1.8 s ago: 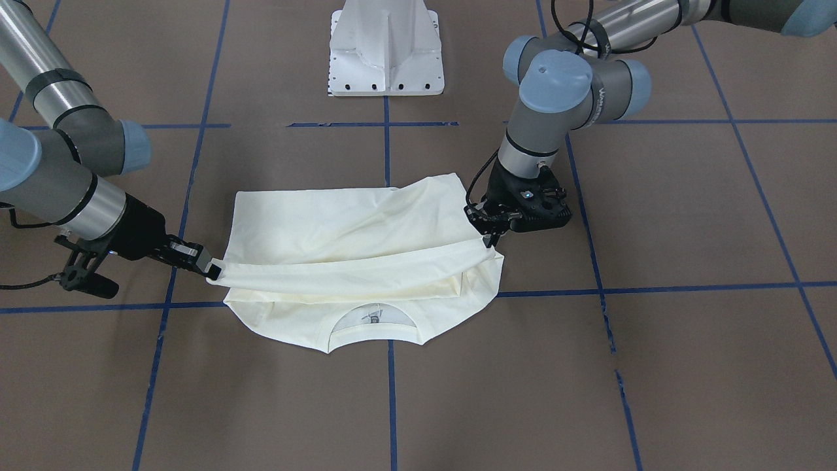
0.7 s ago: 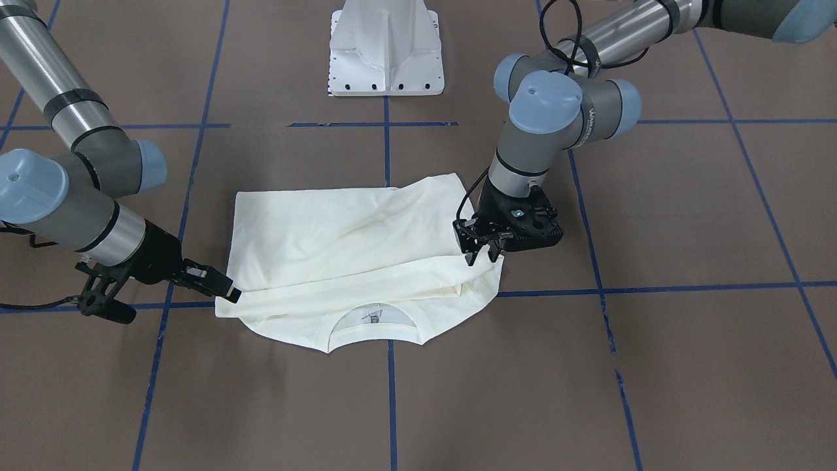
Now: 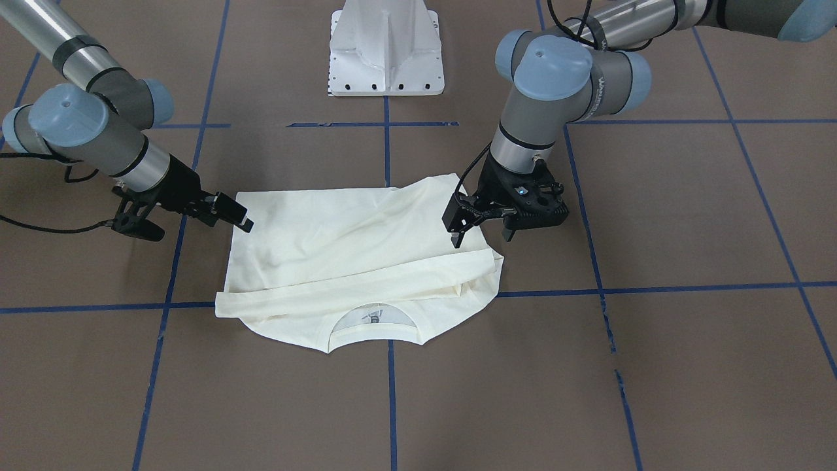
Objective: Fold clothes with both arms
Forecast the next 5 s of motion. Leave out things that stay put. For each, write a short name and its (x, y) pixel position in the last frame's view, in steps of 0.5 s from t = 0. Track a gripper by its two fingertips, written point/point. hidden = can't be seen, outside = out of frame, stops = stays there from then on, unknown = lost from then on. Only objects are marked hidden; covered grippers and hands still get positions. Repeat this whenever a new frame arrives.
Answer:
white T-shirt: (362, 258) (362, 258) (362, 258) (362, 258) (359, 254) (349, 244) (304, 188) (299, 183) stops
robot's left gripper: (504, 240)/(457, 246) (503, 237)/(456, 242) (504, 237)/(456, 242) (505, 237)/(457, 242) (505, 237)/(458, 242) (505, 238)/(458, 243) (508, 238)/(462, 243) (502, 233)/(456, 239) (451, 171)/(415, 180) (430, 130)/(403, 146) (427, 131)/(405, 145)
robot's right gripper: (250, 231)/(217, 226) (251, 202)/(218, 198) (258, 195)/(227, 193) (255, 197)/(236, 195) (245, 198)/(243, 197) (249, 162)/(249, 162) (236, 89)/(235, 90) (241, 70)/(225, 72) (246, 88)/(212, 94) (241, 98)/(207, 105) (243, 101)/(209, 109)

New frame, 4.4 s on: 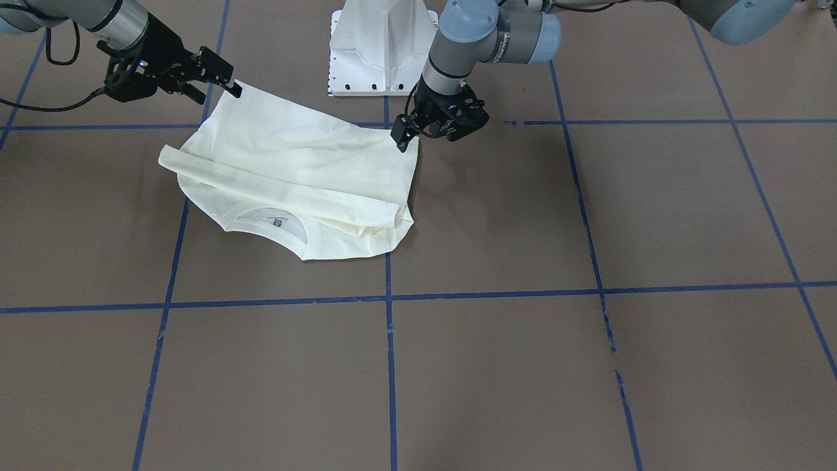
white T-shirt: (296, 179) (296, 179) (296, 179) (296, 179) (299, 180) (303, 180) (307, 181) (326, 201) (346, 223) (362, 246) (375, 266)
robot's left gripper: (431, 133)/(402, 147) (427, 130)/(404, 144) (427, 135)/(407, 148) (423, 138)/(409, 147) (416, 143)/(416, 143) (419, 146)/(419, 146) (436, 170)/(435, 170) (455, 205)/(455, 206) (454, 289)/(454, 289) (442, 345)/(442, 345) (461, 373)/(461, 374)
robot's right gripper: (240, 97)/(207, 104) (243, 101)/(210, 108) (242, 104)/(208, 111) (240, 104)/(207, 111) (239, 105)/(206, 112) (238, 106)/(205, 113) (237, 109)/(204, 116) (235, 115)/(202, 120) (231, 120)/(198, 125) (227, 126)/(194, 129) (221, 131)/(188, 134)

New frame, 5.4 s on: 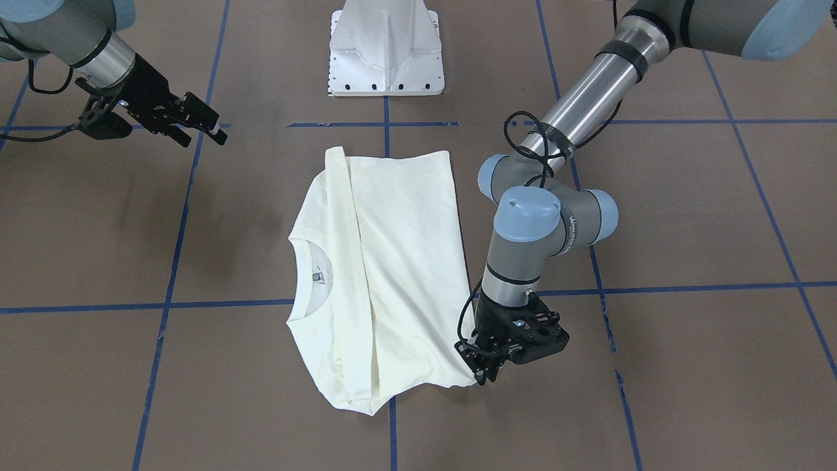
robot's left gripper: (484, 379)/(481, 380) (526, 328)/(486, 336) (538, 261)/(490, 266) (536, 232)/(489, 235) (534, 230)/(488, 233) (532, 230)/(486, 233) (530, 229)/(484, 232) (528, 228)/(482, 231) (522, 225)/(477, 227) (519, 223)/(473, 225) (518, 222)/(471, 223)
robot's right gripper: (224, 142)/(191, 144) (255, 164)/(217, 164) (328, 170)/(283, 168) (358, 165)/(314, 165) (359, 169)/(317, 170) (352, 171)/(310, 171) (347, 173)/(305, 173) (341, 177)/(299, 177) (320, 184)/(276, 183) (284, 186)/(238, 184) (291, 197)/(242, 198)

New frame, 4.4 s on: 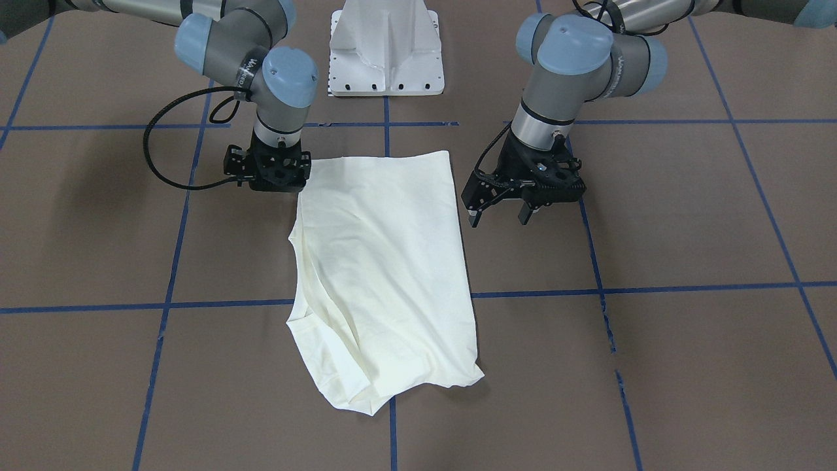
robot's left gripper: (520, 224)/(474, 225) (518, 222)/(471, 223) (518, 221)/(472, 221) (525, 205)/(479, 203) (546, 188)/(500, 185) (543, 186)/(496, 182) (540, 186)/(493, 181) (535, 182)/(489, 177) (481, 148)/(443, 151) (463, 135)/(430, 145) (455, 154)/(425, 167)
robot's right gripper: (289, 186)/(244, 184) (286, 193)/(237, 192) (324, 245)/(274, 248) (330, 285)/(279, 291) (340, 299)/(290, 306) (340, 314)/(290, 322) (282, 368)/(227, 377) (284, 373)/(227, 385) (289, 295)/(235, 307) (284, 221)/(234, 227) (289, 200)/(240, 205)

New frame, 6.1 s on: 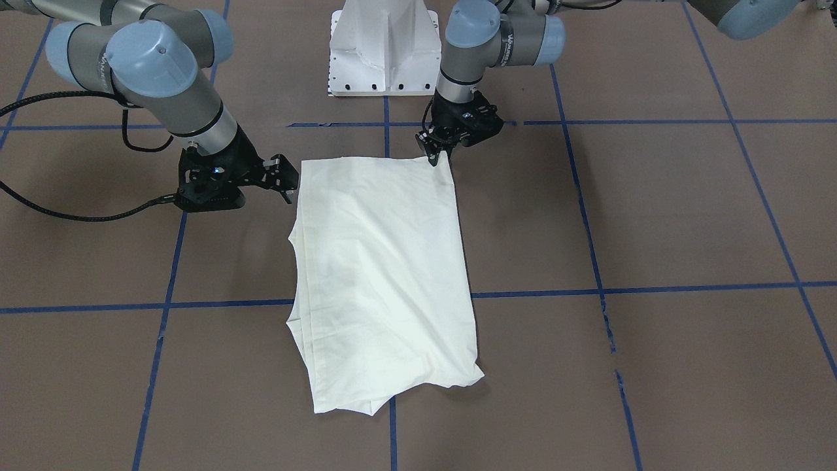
robot's right gripper: (290, 200)/(241, 204) (294, 198)/(246, 200) (326, 186)/(283, 181) (345, 172)/(307, 161) (350, 163)/(313, 149) (357, 173)/(323, 156) (355, 176)/(322, 158) (352, 175)/(326, 161) (350, 170)/(336, 162) (344, 168)/(342, 167) (352, 173)/(332, 162)

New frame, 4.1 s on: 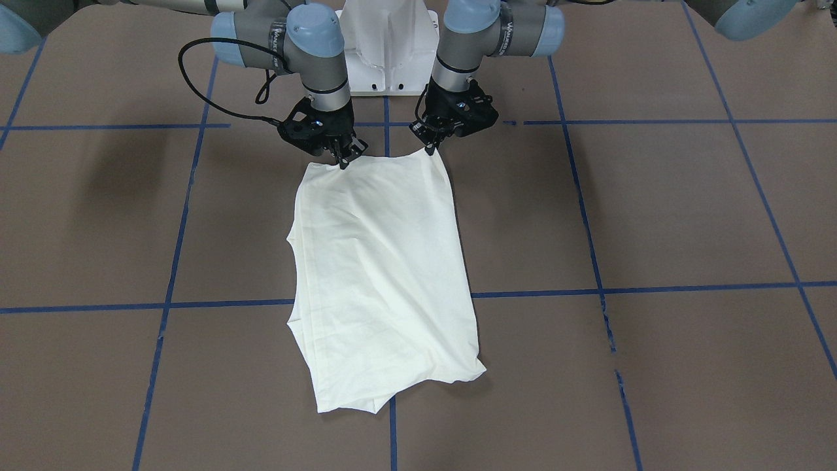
white T-shirt: (381, 279) (381, 279) (381, 279) (381, 279) (381, 279) (381, 278) (381, 276) (382, 265) (384, 240) (387, 215) (389, 204)
robot's left gripper: (431, 155)/(430, 155) (431, 155)/(430, 155) (431, 155)/(430, 155) (431, 155)/(430, 155) (432, 154)/(430, 155) (432, 154)/(431, 155) (431, 154)/(430, 154) (429, 151)/(428, 151) (425, 116)/(424, 117) (423, 75)/(422, 75) (425, 82)/(423, 83)
robot's right gripper: (347, 168)/(340, 165) (344, 168)/(341, 167) (355, 174)/(328, 159) (356, 175)/(324, 158) (354, 177)/(323, 160) (349, 176)/(330, 165) (343, 170)/(340, 169) (345, 166)/(344, 165) (350, 137)/(349, 137) (355, 97)/(353, 96) (354, 118)/(353, 118)

